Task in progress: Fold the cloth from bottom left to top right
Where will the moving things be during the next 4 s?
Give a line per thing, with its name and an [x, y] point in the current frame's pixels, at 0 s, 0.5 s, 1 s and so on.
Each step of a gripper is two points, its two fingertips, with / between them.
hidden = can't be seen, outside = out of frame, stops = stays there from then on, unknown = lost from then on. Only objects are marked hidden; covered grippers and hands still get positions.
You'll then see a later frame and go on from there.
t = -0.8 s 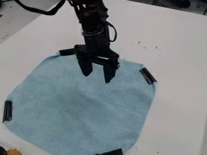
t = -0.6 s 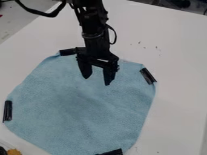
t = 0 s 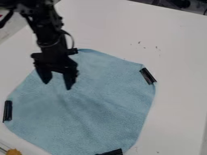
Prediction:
light blue cloth: [82, 105] [82, 105] [82, 105] [83, 105] [85, 105] [87, 104] [89, 103] [94, 102] [99, 100]
black robot gripper: [46, 84]/[68, 90] [11, 97]/[33, 102] [0, 107]/[14, 112] [2, 110]/[12, 115] [10, 102]/[18, 106] [18, 93]/[24, 96] [27, 85]/[30, 87] [50, 85]/[53, 87] [74, 85]/[77, 87]

